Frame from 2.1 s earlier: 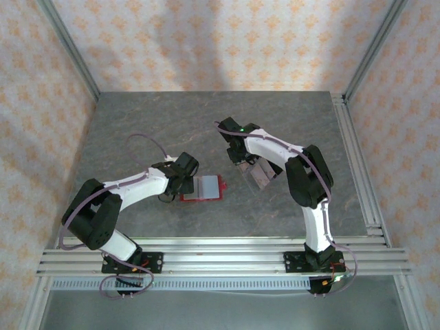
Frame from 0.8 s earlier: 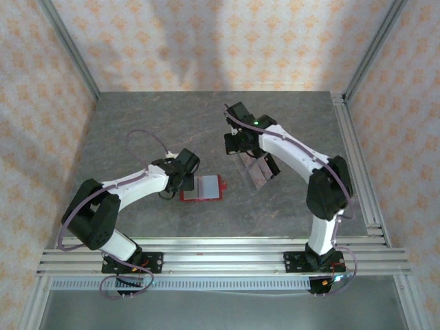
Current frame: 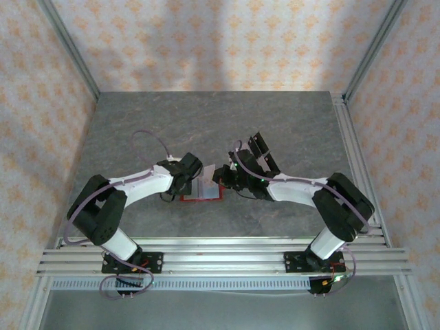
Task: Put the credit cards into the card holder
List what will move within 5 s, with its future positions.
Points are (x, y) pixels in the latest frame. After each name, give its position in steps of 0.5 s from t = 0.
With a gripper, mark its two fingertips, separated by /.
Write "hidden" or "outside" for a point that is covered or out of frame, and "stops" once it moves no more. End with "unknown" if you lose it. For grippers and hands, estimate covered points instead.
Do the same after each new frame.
pale pink credit card: (209, 177) (207, 179) (205, 182) (204, 184) stops
robot's right gripper: (213, 177)/(213, 177) (211, 180)/(211, 180) (210, 182)/(210, 182) (207, 185)/(207, 185) (208, 189)/(208, 189) (207, 190)/(207, 190) (205, 190)/(205, 190) (208, 188)/(208, 188) stops

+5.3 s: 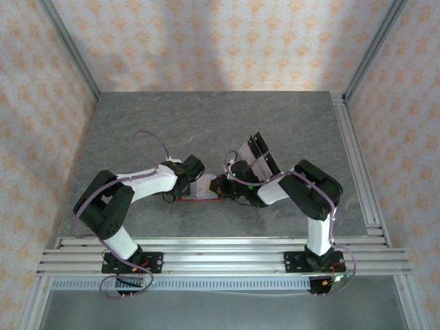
robot's right gripper: (209, 187)/(209, 187) (209, 187)/(209, 187) (206, 187)/(206, 187) (207, 188)/(207, 188) (207, 189)/(207, 189) (203, 189)/(203, 189) (200, 187)/(202, 189) (203, 187)/(212, 189) (209, 189)/(218, 190) (208, 189)/(213, 189) (204, 186)/(210, 187)

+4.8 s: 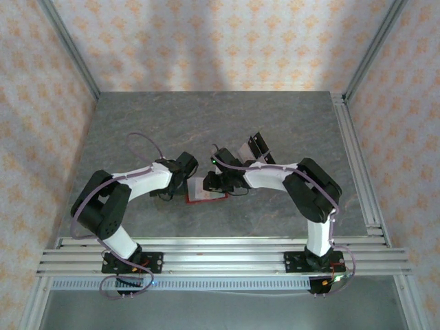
robot's right gripper: (206, 188)/(210, 188) (209, 183)/(212, 183) (212, 184)/(212, 184) (207, 183)/(207, 183) (217, 184)/(217, 184) (219, 180)/(219, 180) (216, 185)/(216, 185) (214, 184)/(214, 184) (208, 184)/(208, 184) (204, 182)/(204, 182) (209, 179)/(209, 179)

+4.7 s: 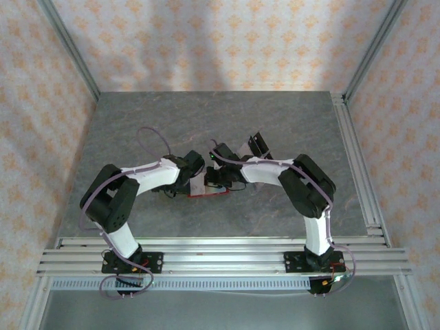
robot's left gripper: (159, 186)/(179, 187) (159, 180)/(180, 179) (160, 182)/(181, 181) (159, 181)/(180, 181) (159, 178)/(181, 176) (158, 181)/(180, 180) (158, 183)/(180, 181) (164, 182)/(186, 182) (166, 188)/(188, 187) stops
robot's right gripper: (206, 183)/(207, 183) (209, 180)/(209, 180) (205, 183)/(205, 183) (207, 176)/(211, 177) (241, 165)/(252, 165) (253, 171)/(263, 169) (254, 175)/(262, 173) (239, 174)/(249, 172) (217, 182)/(225, 183) (218, 191)/(224, 192) (216, 189)/(221, 190)

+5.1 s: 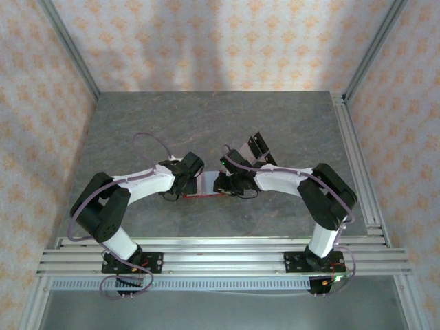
robot's left gripper: (167, 187)/(188, 187) (167, 187)/(188, 187) (167, 187)/(189, 186) (167, 187)/(189, 186) (166, 186)/(188, 185) (156, 181)/(178, 178) (157, 182)/(180, 178) (157, 183)/(179, 179) stops
robot's right gripper: (216, 190)/(220, 191) (216, 192)/(221, 193) (217, 193)/(222, 194) (216, 192)/(219, 193) (216, 191)/(216, 191) (205, 183)/(205, 183) (214, 192)/(221, 194) stops

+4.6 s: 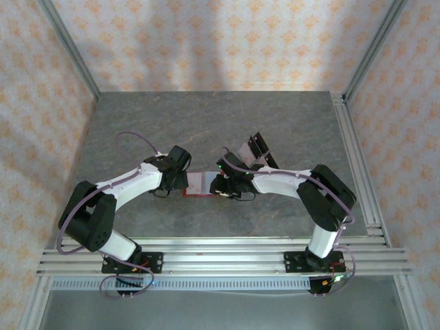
robot's left gripper: (157, 185)/(179, 182) (158, 185)/(180, 182) (158, 186)/(180, 183) (158, 186)/(180, 183) (159, 186)/(181, 183) (159, 186)/(181, 183) (154, 186)/(176, 182) (156, 187)/(177, 184) (156, 187)/(178, 184) (156, 188)/(178, 184) (142, 180)/(165, 174)
robot's right gripper: (213, 191)/(219, 193) (213, 191)/(219, 193) (213, 191)/(218, 192) (213, 188)/(218, 190) (207, 184)/(212, 185) (200, 181)/(205, 183) (198, 178)/(203, 180) (208, 170)/(215, 172) (208, 174)/(215, 176) (203, 176)/(209, 177) (185, 171)/(191, 173)

